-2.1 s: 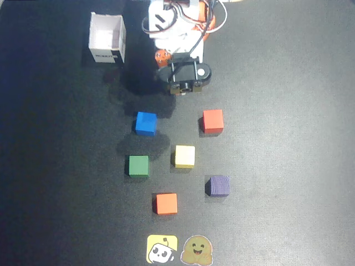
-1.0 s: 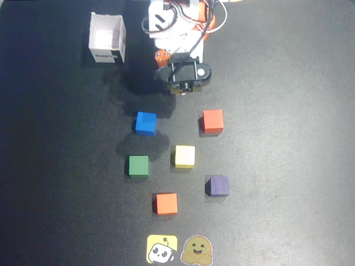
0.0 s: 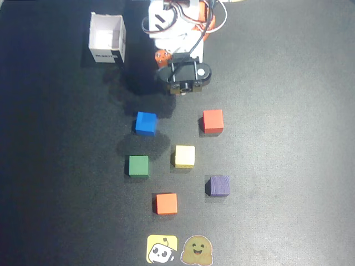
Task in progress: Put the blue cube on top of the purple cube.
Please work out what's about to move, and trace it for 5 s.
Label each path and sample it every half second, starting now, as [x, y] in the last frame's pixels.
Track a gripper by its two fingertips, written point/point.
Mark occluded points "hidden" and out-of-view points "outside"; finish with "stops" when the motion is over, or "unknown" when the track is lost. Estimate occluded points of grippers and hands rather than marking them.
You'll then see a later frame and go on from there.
gripper: [180, 93]/[179, 93] [180, 93]/[179, 93] [180, 93]/[179, 93] [180, 93]/[179, 93] [180, 93]/[179, 93] [180, 93]/[179, 93] [180, 93]/[179, 93] [180, 94]/[173, 94] [176, 95]/[163, 93] [169, 111]/[155, 107] [160, 118]/[141, 112]

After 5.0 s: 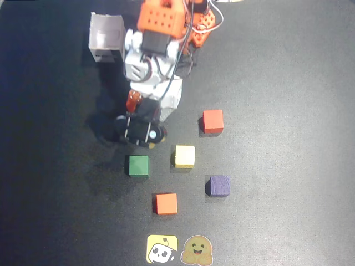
blue cube: hidden [146, 124] [146, 124] [149, 124] [150, 124] [154, 129] [177, 147] [200, 164] [219, 178] stops
gripper: [160, 118]/[141, 112] [160, 122]/[142, 117] [159, 127]/[143, 122] [159, 130]/[148, 127] [159, 127]/[148, 124] [163, 138]/[151, 135] [196, 162]/[183, 160] [222, 178]/[209, 176] [231, 182]/[218, 181] [231, 183]/[218, 182] [231, 186]/[216, 183]

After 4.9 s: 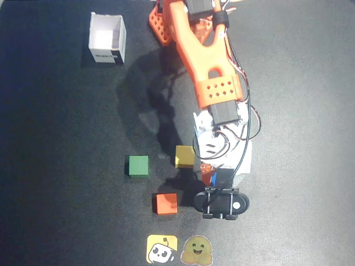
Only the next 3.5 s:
gripper: [231, 185]/[218, 183] [232, 188]/[211, 184] [234, 186]/[213, 182] [203, 154]/[198, 153] [180, 126]/[180, 126] [181, 107]/[180, 107] [182, 93]/[181, 93] [182, 92]/[181, 92]

